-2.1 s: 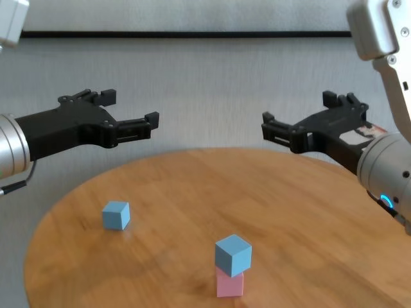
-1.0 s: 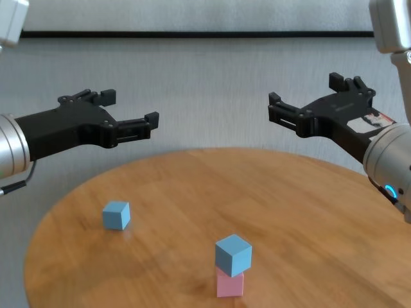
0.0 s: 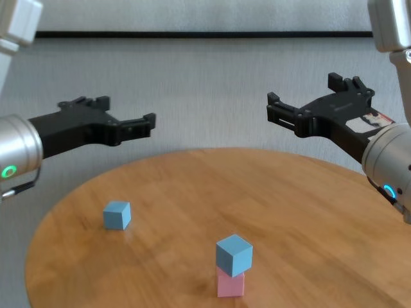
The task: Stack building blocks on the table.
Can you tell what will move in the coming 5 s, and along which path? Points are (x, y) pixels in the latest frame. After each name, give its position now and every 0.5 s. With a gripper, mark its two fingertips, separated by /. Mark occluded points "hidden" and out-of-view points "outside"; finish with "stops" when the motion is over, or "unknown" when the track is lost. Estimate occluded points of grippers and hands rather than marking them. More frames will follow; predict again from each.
robot's left gripper: (108, 93)/(150, 108) (108, 105)/(152, 113) (108, 127)/(154, 132) (101, 155)/(148, 158) (97, 175)/(144, 176) (93, 185)/(140, 189) (97, 196)/(142, 202) (96, 203)/(141, 211) (91, 203)/(135, 211) (92, 199)/(135, 208) (94, 198)/(136, 207)

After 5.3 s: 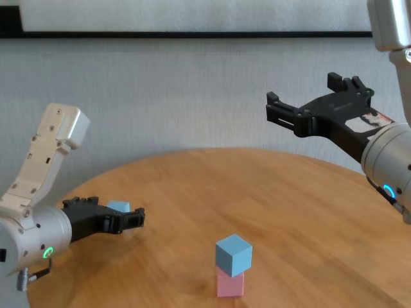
light blue cube: (116, 216) (116, 216) (116, 216) (116, 216) (119, 215) (119, 215) (145, 185) (185, 181) (211, 196) (214, 203) (229, 207)
robot's left gripper: (93, 198)/(136, 208) (93, 197)/(136, 207) (95, 197)/(135, 206) (101, 199)/(130, 205) (106, 200)/(125, 204) (109, 193)/(126, 197) (130, 167)/(147, 172) (173, 159)/(190, 166) (201, 173)/(217, 181) (209, 177)/(225, 187) (223, 182)/(240, 192)

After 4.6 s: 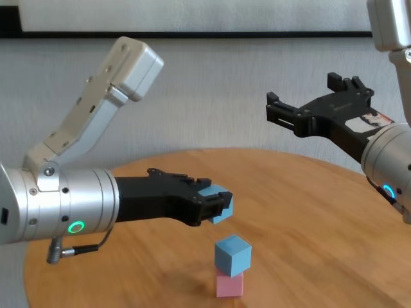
light blue cube: (215, 204) (233, 207) (236, 214) (235, 223) (234, 229) (231, 229) stops
robot's left gripper: (211, 178)/(228, 188) (226, 182)/(243, 193) (233, 196)/(250, 207) (231, 206)/(248, 215) (227, 205)/(245, 214) (224, 205)/(242, 213) (223, 206)/(241, 214) (221, 207)/(239, 215) (221, 208)/(239, 216) (219, 206)/(243, 218) (212, 197)/(250, 214)

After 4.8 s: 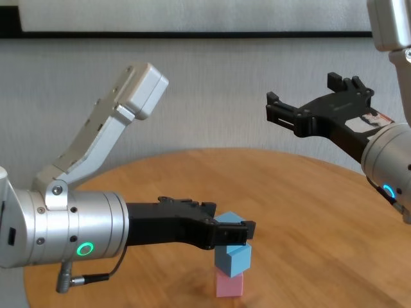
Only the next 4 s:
robot's left gripper: (215, 203)/(248, 218) (205, 185)/(248, 203) (181, 157)/(228, 172) (133, 116)/(184, 130) (104, 84)/(158, 99) (103, 80)/(156, 95) (107, 85)/(159, 100) (110, 81)/(162, 96) (112, 71)/(165, 88)
robot's right gripper: (266, 95)/(320, 78) (266, 95)/(320, 78) (266, 95)/(320, 78) (266, 95)/(320, 78) (265, 95)/(320, 79) (271, 95)/(326, 82) (273, 96)/(327, 86) (275, 96)/(329, 87) (277, 101)/(331, 91)

